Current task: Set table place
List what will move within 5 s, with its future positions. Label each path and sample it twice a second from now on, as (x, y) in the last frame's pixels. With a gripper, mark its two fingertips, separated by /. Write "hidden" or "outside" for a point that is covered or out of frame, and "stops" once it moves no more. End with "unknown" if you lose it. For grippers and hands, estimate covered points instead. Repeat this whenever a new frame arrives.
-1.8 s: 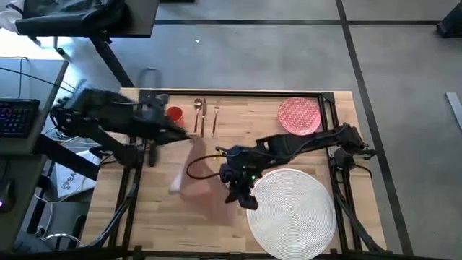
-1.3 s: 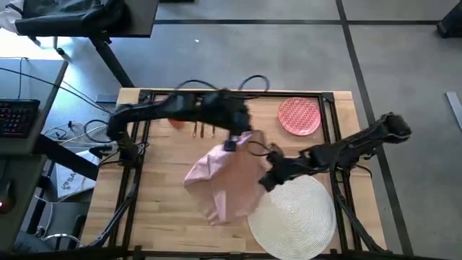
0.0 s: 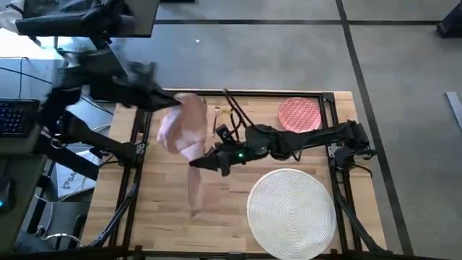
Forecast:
pink cloth napkin: (186, 139) (218, 172) (240, 193) (245, 195) stops
left gripper: (180, 105)/(181, 102) (235, 127)/(237, 124) (259, 133)/(265, 130) (239, 136)/(252, 133) (233, 163)/(247, 161) (229, 176)/(243, 174) (227, 183)/(240, 182) (226, 181)/(240, 178) (220, 162)/(233, 158) (225, 176)/(238, 173) (226, 186)/(237, 183)
right gripper: (190, 165)/(189, 162) (245, 181)/(244, 179) (283, 192)/(282, 190) (293, 195)/(291, 191) (290, 193)/(289, 187) (288, 186)/(288, 180) (287, 180)/(289, 171) (286, 178)/(289, 168) (278, 176)/(282, 166) (276, 177)/(280, 167) (275, 176)/(278, 167)

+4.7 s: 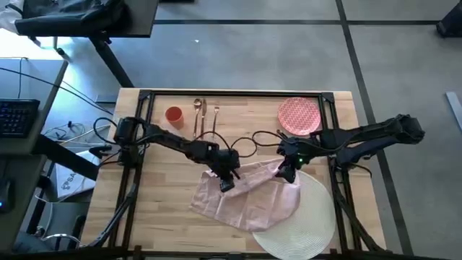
pink cloth napkin: (248, 193) (248, 193) (248, 193) (248, 194) (248, 195) (248, 195) (248, 195) (248, 195) (248, 195) (247, 191) (242, 180)
left gripper: (227, 181)/(240, 178) (225, 190)/(235, 186) (223, 183)/(234, 178) (216, 176)/(227, 170) (208, 177)/(218, 171) (205, 180)/(216, 175) (209, 178)/(219, 172) (223, 176)/(232, 172) (235, 178)/(242, 177) (236, 169)/(239, 168) (232, 145)/(235, 143)
right gripper: (276, 177)/(279, 168) (275, 176)/(278, 167) (274, 175)/(276, 166) (263, 177)/(264, 168) (246, 179)/(246, 171) (244, 179)/(244, 173) (242, 174)/(242, 172) (241, 170)/(241, 168) (242, 170)/(242, 168) (247, 168)/(246, 166) (255, 161)/(254, 159)

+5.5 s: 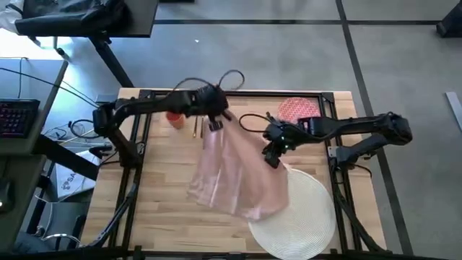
pink cloth napkin: (238, 170) (228, 156) (228, 156) (228, 156) (228, 156) (231, 158) (234, 161) (232, 161) (226, 160) (228, 143) (241, 101)
left gripper: (229, 121)/(231, 118) (212, 102)/(216, 100) (212, 126)/(213, 118) (208, 162)/(209, 153) (196, 180)/(201, 175) (191, 191)/(196, 188) (191, 198)/(194, 195) (187, 182)/(189, 180) (181, 153)/(183, 151) (180, 119)/(182, 117) (188, 78)/(189, 76)
right gripper: (263, 155)/(262, 152) (258, 168)/(258, 163) (254, 187)/(254, 180) (258, 203)/(258, 195) (260, 203)/(258, 198) (263, 205)/(260, 201) (266, 207)/(264, 204) (269, 192)/(267, 189) (272, 165)/(270, 163) (281, 131)/(280, 129) (300, 84)/(299, 82)

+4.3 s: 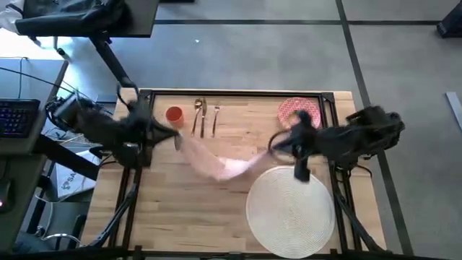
pink cloth napkin: (222, 160) (236, 118) (242, 108) (236, 145) (233, 171) (233, 172) (230, 156) (226, 149) (225, 151) stops
left gripper: (178, 135)/(179, 133) (185, 94)/(186, 92) (188, 97)/(190, 94) (187, 163)/(189, 161) (184, 203)/(186, 201) (189, 175)/(191, 172) (197, 137)/(198, 134) (197, 130)/(199, 128) (196, 133)/(197, 131) stops
right gripper: (274, 149)/(272, 147) (293, 103)/(291, 100) (298, 101)/(297, 99) (284, 167)/(283, 165) (282, 203)/(280, 200) (285, 191)/(284, 188) (273, 164)/(271, 161) (257, 154)/(256, 150) (247, 155)/(246, 149) (237, 156)/(237, 148) (235, 156)/(235, 148)

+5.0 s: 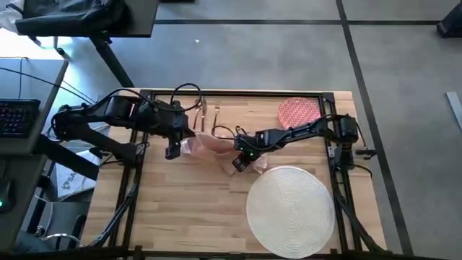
pink cloth napkin: (224, 152) (224, 152) (224, 152) (223, 156) (222, 159) (224, 159) (229, 154) (223, 141) (215, 154) (210, 176) (209, 181)
left gripper: (194, 136)/(196, 134) (194, 136)/(196, 134) (194, 136)/(196, 134) (194, 134)/(196, 132) (194, 132)/(196, 130) (192, 136)/(193, 134) (189, 140)/(191, 137) (193, 108)/(195, 106) (178, 167)/(180, 165) (171, 206)/(173, 203) (170, 212)/(172, 210)
right gripper: (235, 156)/(235, 148) (234, 155)/(232, 149) (235, 154)/(235, 147) (235, 156)/(234, 150) (235, 158)/(233, 153) (249, 155)/(248, 152) (272, 140)/(270, 136) (275, 108)/(274, 104) (246, 136)/(246, 128) (222, 157)/(222, 148) (207, 166)/(205, 159)

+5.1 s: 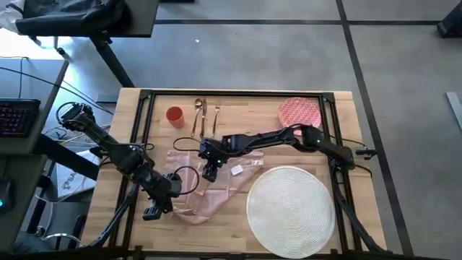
pink cloth napkin: (209, 181) (209, 181) (208, 179) (222, 167) (228, 158) (226, 153) (224, 147) stops
left gripper: (170, 212)/(173, 209) (171, 211)/(173, 209) (180, 196)/(182, 194) (191, 160)/(193, 158) (193, 151)/(195, 149) (190, 164)/(192, 162) (187, 177)/(189, 174) stops
right gripper: (204, 167)/(202, 160) (203, 169)/(202, 166) (227, 176)/(225, 173) (261, 144)/(260, 141) (274, 141)/(273, 139) (270, 164)/(270, 161) (267, 187)/(266, 184) (255, 186)/(256, 180) (251, 177)/(252, 169) (254, 175)/(253, 168) (255, 176)/(253, 170)

